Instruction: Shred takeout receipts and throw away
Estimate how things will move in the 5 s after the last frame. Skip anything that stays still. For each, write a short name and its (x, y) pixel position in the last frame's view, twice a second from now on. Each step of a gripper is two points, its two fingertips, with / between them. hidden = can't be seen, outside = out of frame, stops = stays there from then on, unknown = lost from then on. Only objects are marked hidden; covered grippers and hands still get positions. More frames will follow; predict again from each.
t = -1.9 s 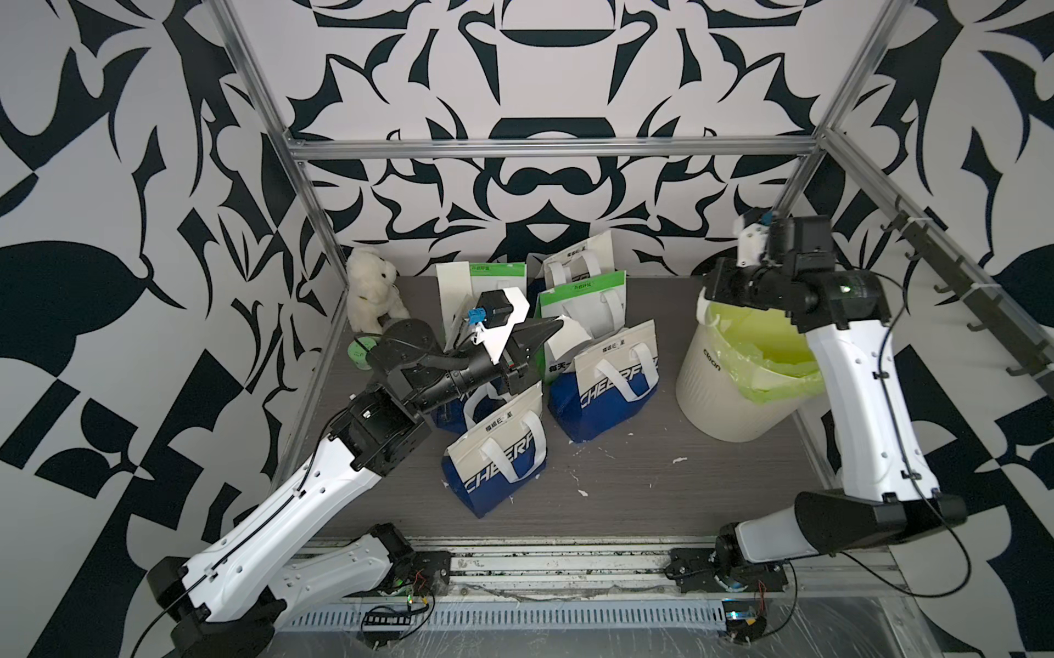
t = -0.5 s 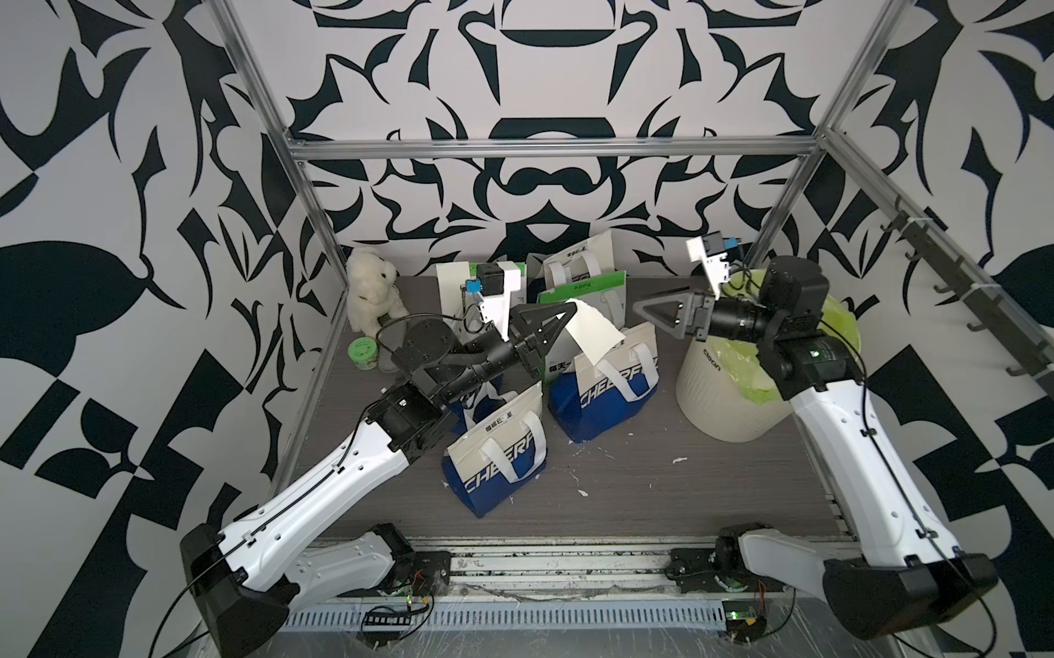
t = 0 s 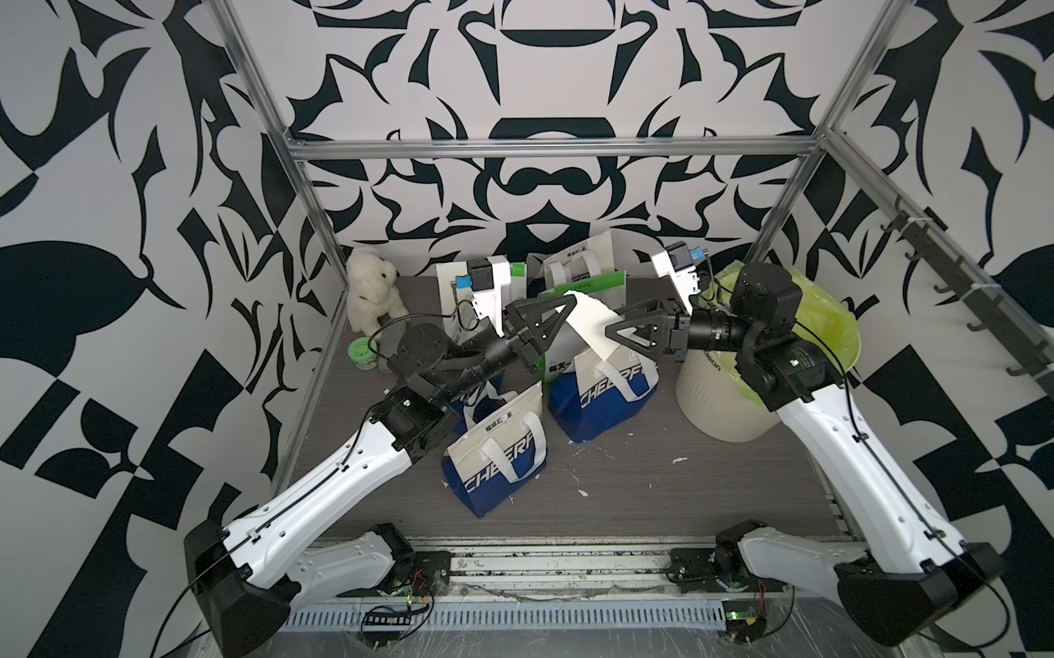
white paper receipt: (593, 324) (600, 335) (606, 358) (609, 367) (609, 370) (607, 372) stops
left gripper: (575, 296)/(576, 299) (565, 297)/(591, 323) (583, 318)/(604, 354) (595, 338)/(609, 363) (599, 345)/(608, 361) (600, 346)/(607, 360) (597, 345)/(606, 363) (599, 350)/(604, 359) stops
right gripper: (604, 327)/(604, 332) (607, 333)/(607, 338) (613, 356)/(613, 361) (611, 364)/(611, 369) (607, 363)/(607, 368) (604, 365)/(604, 370) (605, 366)/(605, 371) (606, 367)/(606, 372) (603, 361)/(603, 366) stops

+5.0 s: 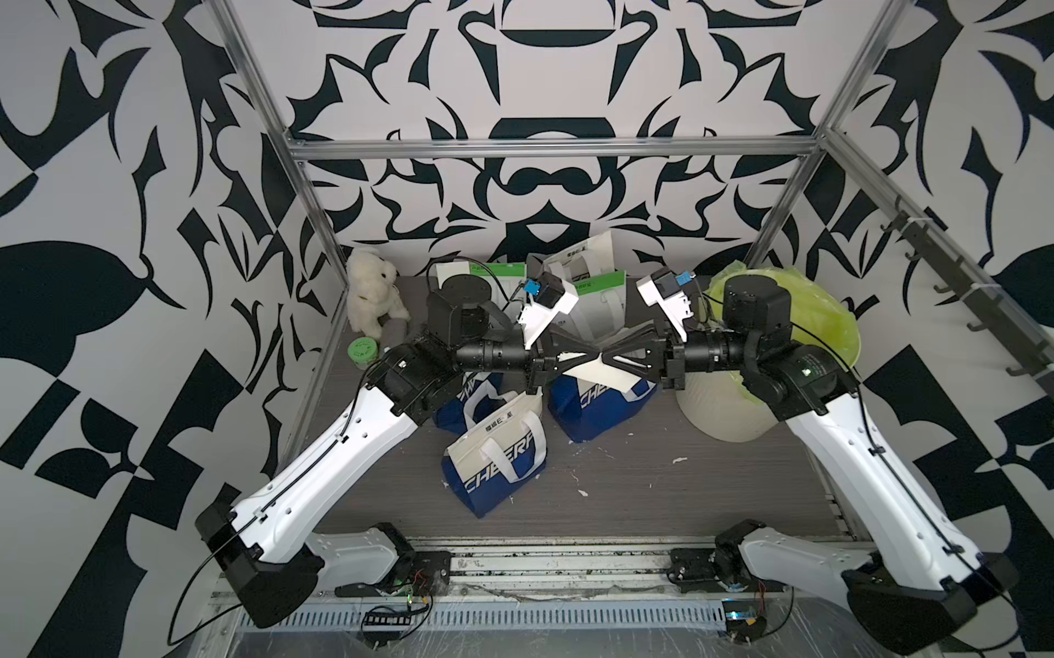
white paper receipt: (599, 370) (590, 365) (545, 359) (552, 357) (559, 353) (569, 339) (577, 330) (582, 322) (586, 313) hidden hidden
torn receipt piece: hidden hidden (601, 350) (719, 316) hidden hidden hidden hidden hidden hidden hidden
left gripper: (599, 352)/(599, 355) (586, 345)/(586, 349) (555, 341)/(555, 345) (565, 338)/(565, 343) (574, 332)/(574, 336) (584, 315)/(584, 319) (590, 304)/(591, 309) (574, 302)/(589, 311) (544, 313)/(576, 322) (533, 341)/(560, 337) (528, 296)/(545, 302)
right gripper: (601, 354)/(601, 359) (588, 345)/(588, 350) (593, 331)/(593, 336) (715, 302)/(716, 307) (727, 297)/(736, 312) (656, 311)/(662, 322) (591, 329)/(591, 336) (583, 326)/(582, 333) (625, 315)/(627, 322) (713, 307)/(721, 321) (739, 301)/(750, 319)

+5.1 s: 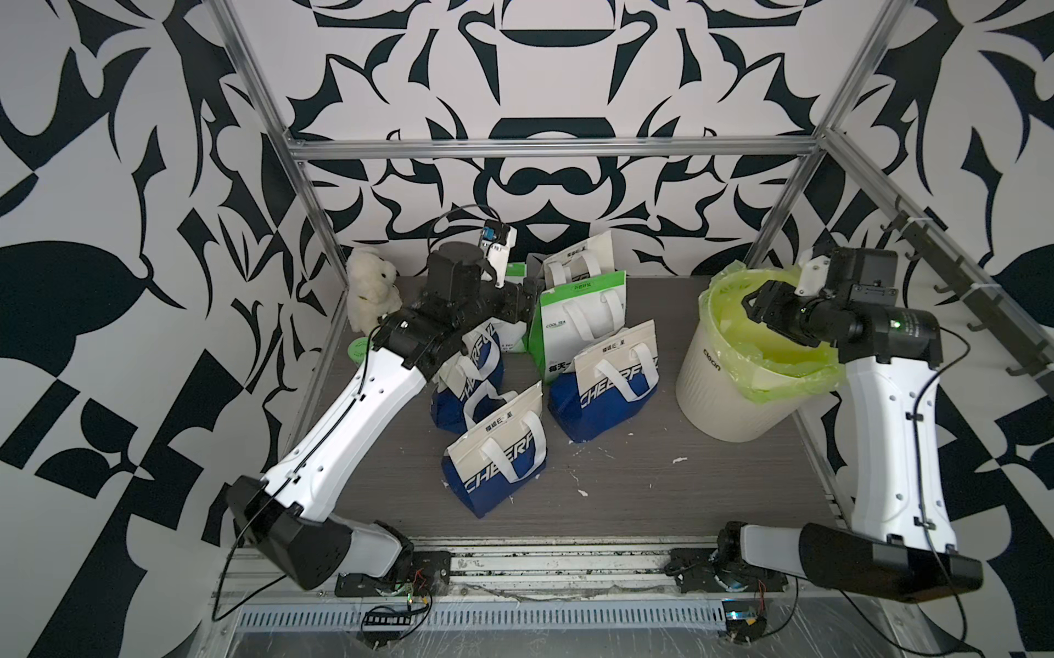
left gripper: (527, 283)/(542, 293) (558, 258)/(571, 260) (562, 275)/(575, 274) (565, 292)/(579, 288) (567, 303)/(581, 296) (563, 281)/(580, 271) (570, 239)/(591, 230) (577, 273)/(595, 262) (580, 295)/(598, 282) (585, 288)/(603, 273) (572, 264)/(590, 249)
right gripper: (741, 299)/(753, 319) (693, 286)/(718, 319) (679, 298)/(704, 328) (665, 310)/(690, 337) (654, 319)/(679, 344) (656, 320)/(679, 346) (652, 326)/(675, 349) (648, 335)/(668, 357) (646, 341)/(668, 362) stops

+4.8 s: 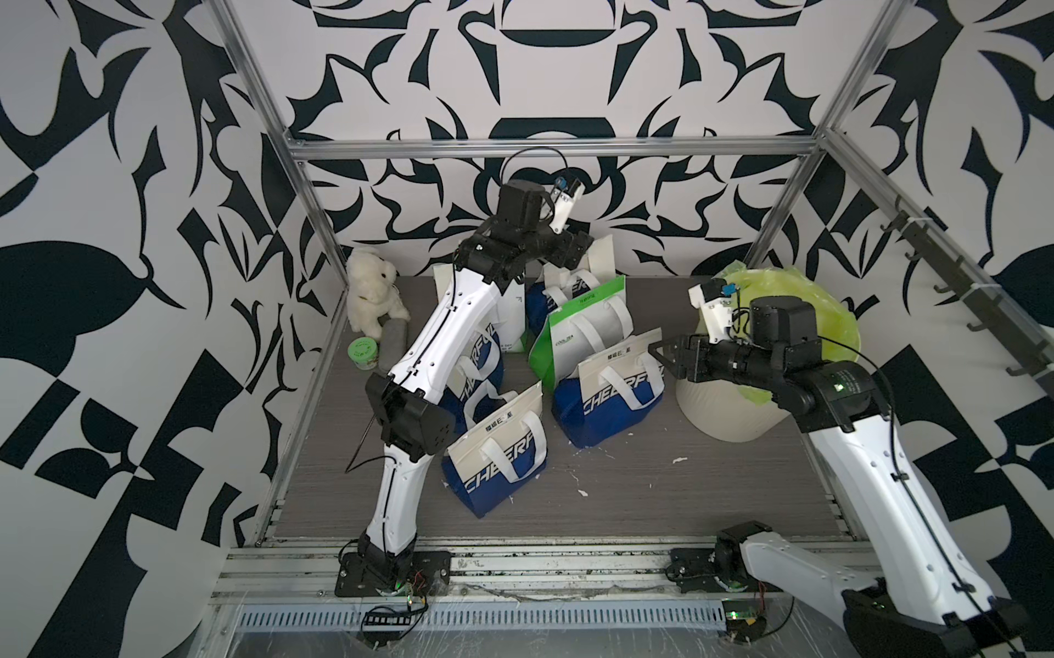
white paper receipt: (601, 258) (601, 258) (601, 258) (600, 257) (599, 257) (606, 263) (608, 265) (606, 263) (614, 265) (629, 265) (652, 275)
left gripper: (576, 255)/(595, 240) (565, 278)/(583, 263) (559, 277)/(576, 262) (554, 277)/(570, 261) (548, 276)/(563, 260) (550, 285)/(559, 276) (555, 284)/(561, 280) (557, 282)/(562, 279) (556, 285)/(561, 282) stops
right gripper: (649, 345)/(669, 367) (649, 350)/(669, 372) (638, 337)/(657, 358) (627, 323)/(644, 344) (616, 309)/(632, 331) (607, 292)/(619, 311) (597, 270)/(603, 287) (595, 264)/(598, 277) (598, 261)/(602, 269) (607, 256)/(610, 263) (627, 256)/(630, 262)

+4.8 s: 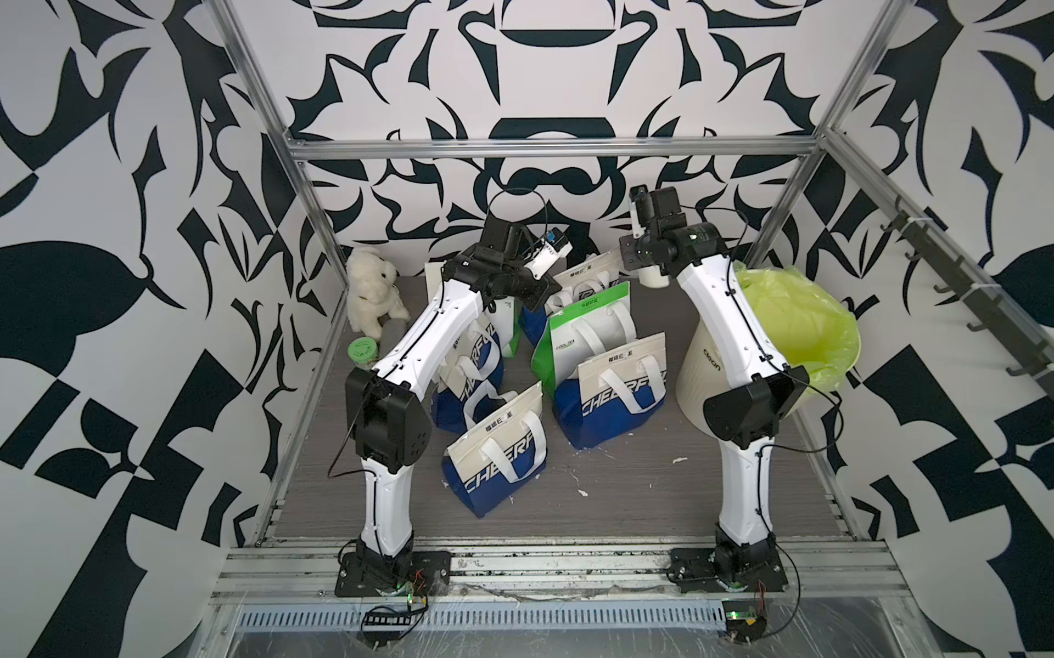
white paper receipt: (652, 271) (651, 283) (651, 294) (639, 303) (621, 311) (619, 316) (612, 329) (608, 338) (618, 343) (626, 355) (622, 367)
left gripper: (557, 290)/(562, 286) (561, 295)/(571, 287) (565, 301)/(580, 288) (584, 309)/(600, 305) (611, 317)/(626, 331) (613, 328)/(620, 338) (610, 350)/(611, 355) (606, 364)/(608, 368) (598, 344)/(608, 368) (595, 326)/(612, 365) (611, 332)/(619, 360)
right gripper: (622, 253)/(626, 260) (635, 261)/(637, 267) (647, 269)/(648, 274) (639, 279)/(640, 284) (621, 291)/(621, 296) (621, 289)/(624, 302) (631, 293)/(637, 315) (625, 310)/(628, 322) (618, 324)/(618, 329) (626, 336)/(626, 341) (622, 349)/(622, 354)

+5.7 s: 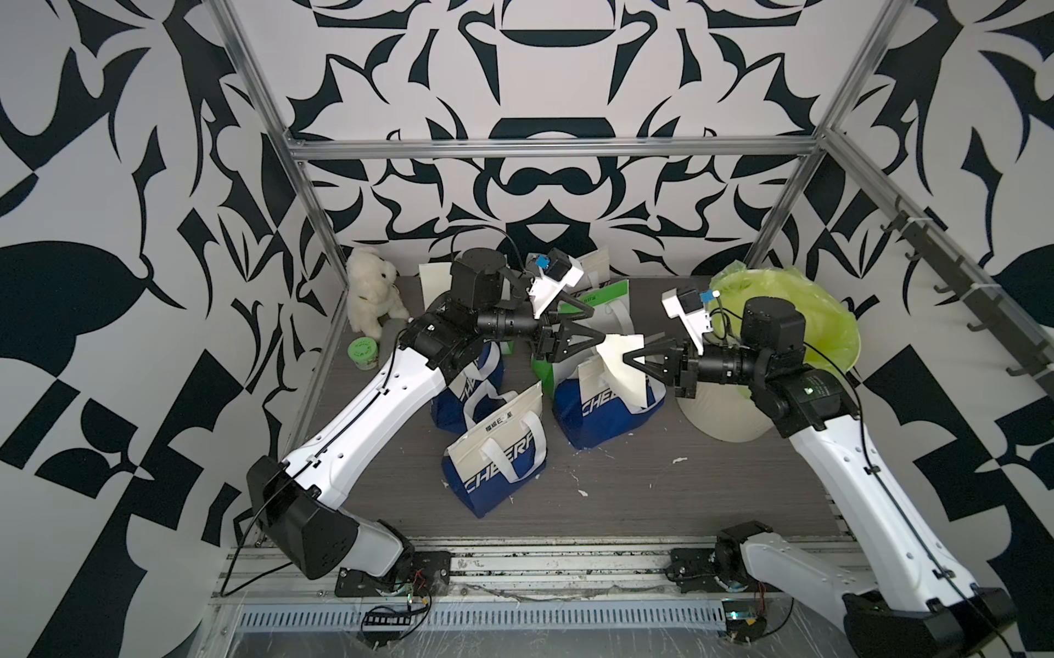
white paper receipt: (622, 370) (620, 370) (614, 372) (613, 374) (613, 375) (609, 357) (571, 342) (552, 343) (566, 339) (583, 327) (592, 307)
torn receipt piece: hidden hidden hidden hidden hidden hidden (641, 350) (712, 326) hidden hidden hidden
left gripper: (595, 311)/(606, 339) (603, 327)/(608, 345) (611, 341)/(611, 344) (609, 342)/(609, 347) (608, 341)/(608, 345) (602, 335)/(602, 339) (564, 331)/(564, 336) (549, 331)/(549, 336) (560, 321)/(560, 326) (570, 305)/(572, 310) (569, 283)/(571, 288)
right gripper: (622, 355)/(622, 360) (620, 356)/(620, 361) (614, 358)/(614, 363) (614, 355)/(614, 360) (612, 344)/(612, 349) (611, 334)/(611, 339) (625, 326)/(626, 331) (706, 304)/(708, 309) (727, 293)/(722, 301) (681, 295)/(664, 309) (631, 309)/(607, 335)

